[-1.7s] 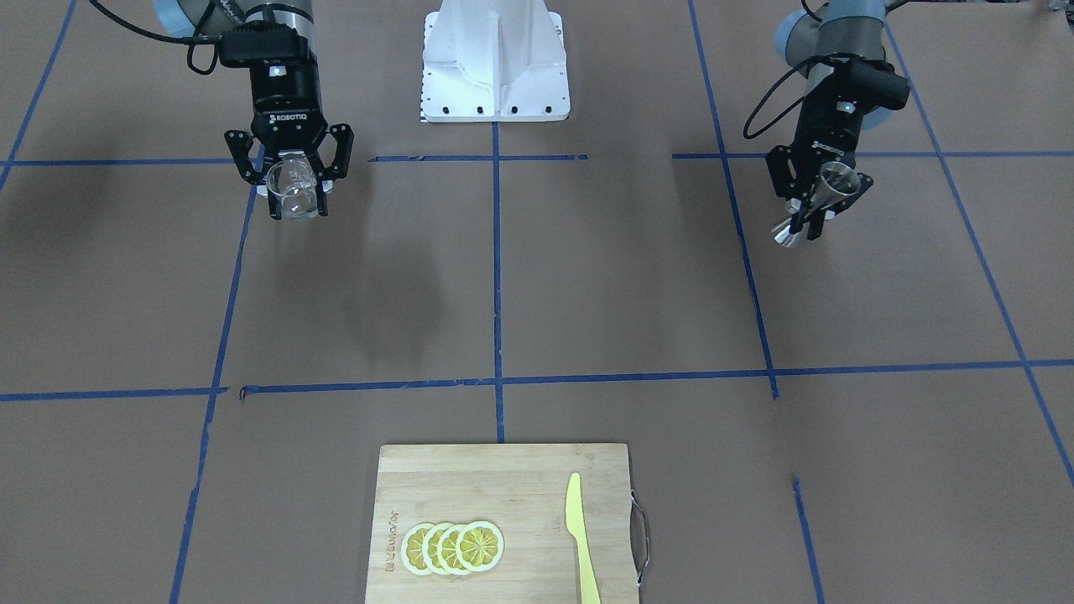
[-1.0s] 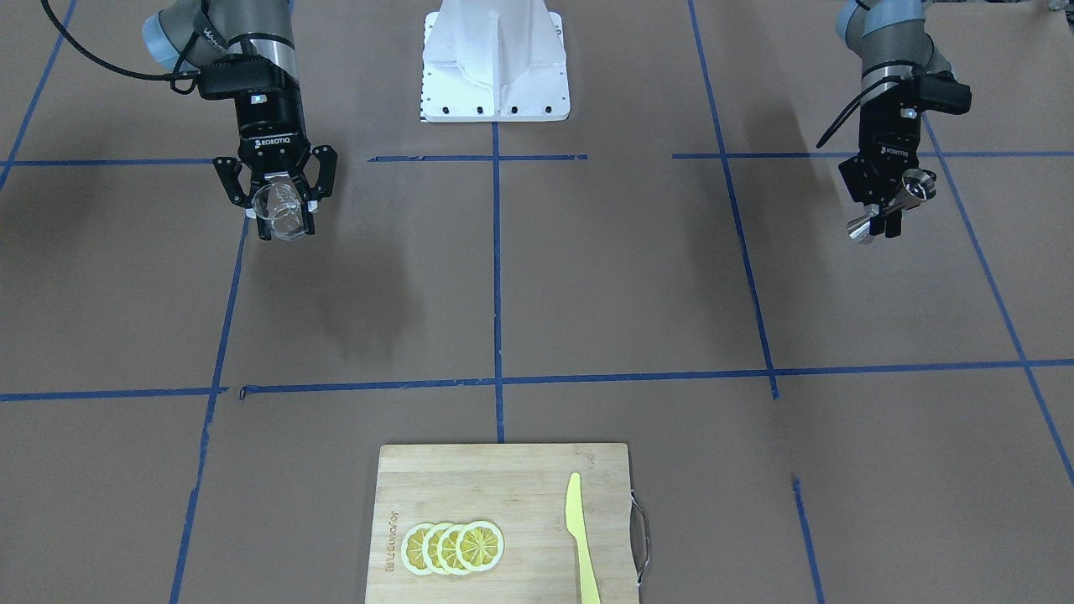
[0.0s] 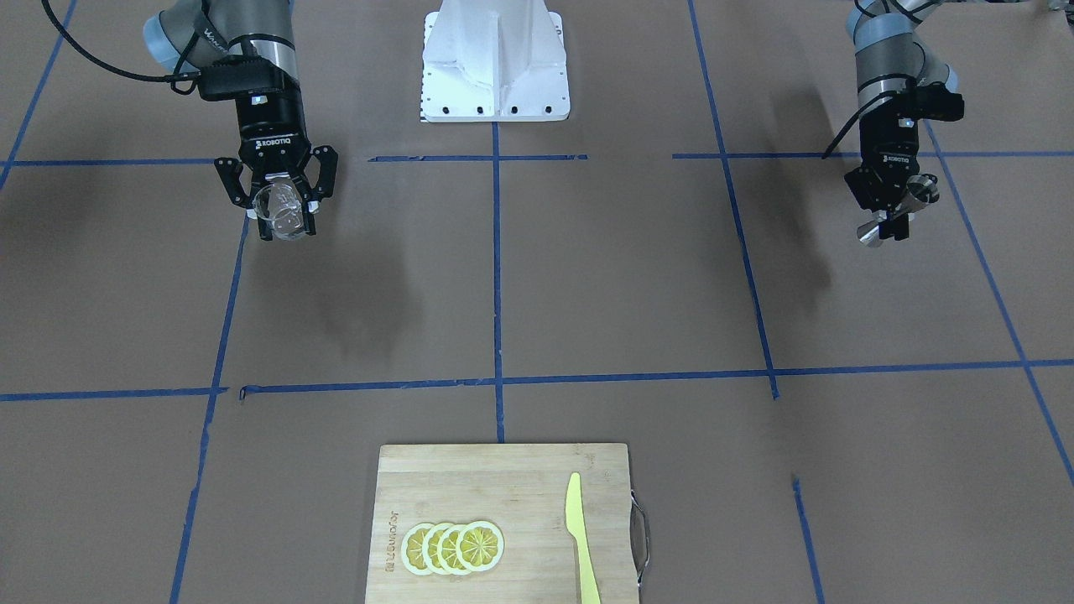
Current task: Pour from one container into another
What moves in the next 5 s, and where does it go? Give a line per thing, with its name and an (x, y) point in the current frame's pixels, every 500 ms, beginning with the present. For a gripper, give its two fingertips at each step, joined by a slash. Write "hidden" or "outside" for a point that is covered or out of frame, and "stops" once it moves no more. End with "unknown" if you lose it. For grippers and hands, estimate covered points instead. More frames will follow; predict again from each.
clear glass cup: (284, 210) (287, 208) (287, 206) (287, 203) (287, 201) (287, 199) (289, 196) stops
steel jigger: (899, 210) (889, 217) (881, 219) (874, 219) (869, 219) stops
robot's left gripper: (896, 243)/(884, 242) (891, 246)/(878, 246) (876, 246)/(864, 246) (871, 246)/(859, 245) (869, 245)/(857, 245) (867, 245)/(856, 244) (866, 245)/(854, 245) (869, 245)/(850, 244) (871, 244)/(846, 242) (878, 235)/(826, 231) (878, 230)/(827, 225)
robot's right gripper: (311, 232)/(272, 238) (312, 231)/(273, 237) (313, 229)/(274, 234) (314, 225)/(275, 231) (314, 221)/(275, 228) (315, 220)/(276, 226) (316, 218)/(277, 225) (318, 216)/(279, 224) stops

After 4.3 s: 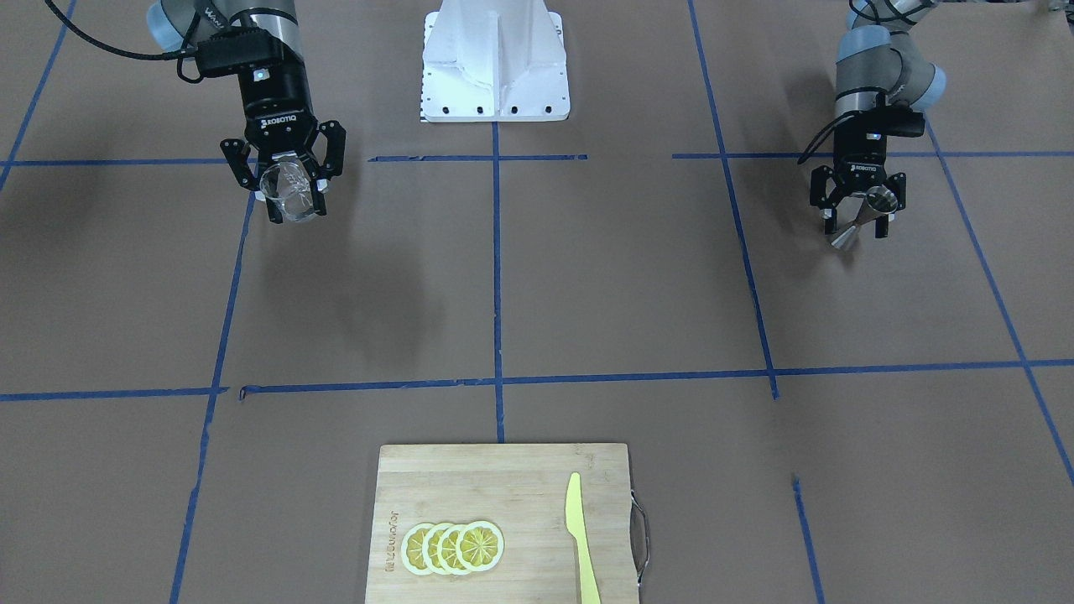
clear glass cup: (292, 191) (292, 189) (292, 187) (292, 186) (292, 185) (292, 185) (293, 186) (295, 189) (295, 200) (294, 213) (276, 221)
robot's left gripper: (875, 240)/(836, 238) (876, 233)/(824, 228) (883, 224)/(832, 218) (890, 211)/(839, 202) (890, 198)/(840, 187) (931, 194)/(884, 183) (953, 196)/(908, 187) (983, 216)/(931, 212) (1034, 250)/(971, 246) (1055, 293)/(986, 285) (1059, 305)/(989, 295)
robot's right gripper: (320, 212)/(280, 219) (320, 209)/(280, 217) (320, 208)/(281, 216) (320, 208)/(281, 216) (320, 207)/(281, 215) (320, 206)/(281, 214) (320, 207)/(280, 215) (322, 211)/(283, 218) (328, 220)/(289, 227) (322, 236)/(285, 242) (296, 253)/(259, 256)

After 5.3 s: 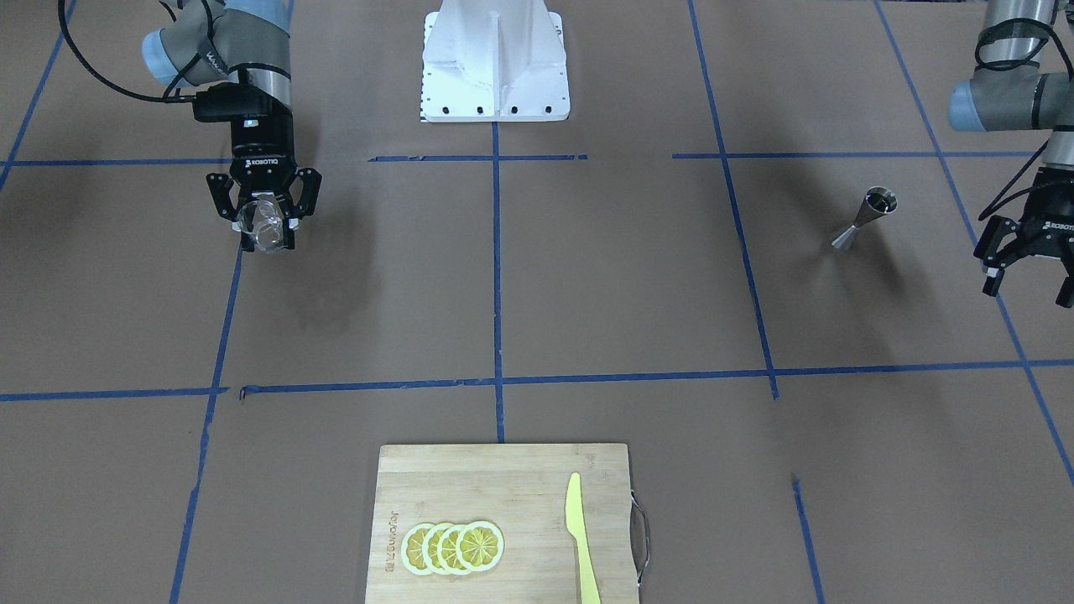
clear glass cup: (265, 225) (251, 229) (236, 232) (229, 236) (224, 239) (219, 241) (216, 240) (214, 238) (217, 233) stops
robot's right gripper: (287, 245)/(251, 248) (282, 251)/(249, 253) (258, 256)/(226, 258) (241, 264)/(209, 265) (239, 266)/(207, 267) (238, 264)/(202, 266) (251, 255)/(192, 258) (254, 253)/(195, 256) (262, 235)/(204, 241) (270, 195)/(216, 207) (221, 174)/(169, 191)

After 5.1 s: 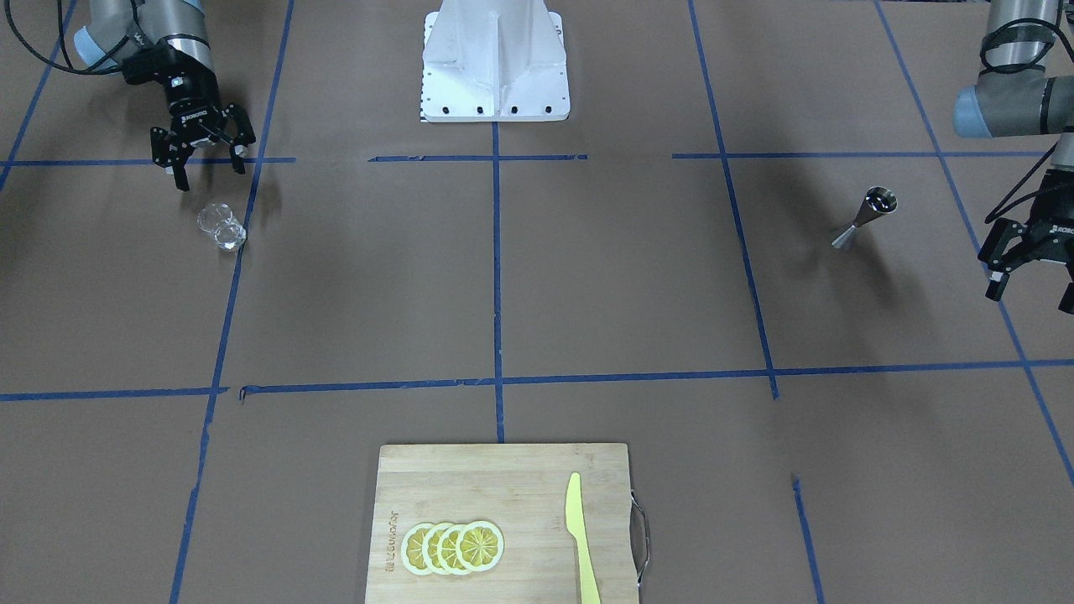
robot's left gripper: (1063, 313)/(995, 302) (1062, 315)/(994, 303) (1062, 315)/(994, 304) (1051, 310)/(986, 297) outside/(1068, 280) outside outside outside outside outside outside
robot's right gripper: (205, 174)/(152, 191) (156, 190)/(101, 207) (114, 246)/(51, 258) (47, 311)/outside outside outside outside outside outside outside outside

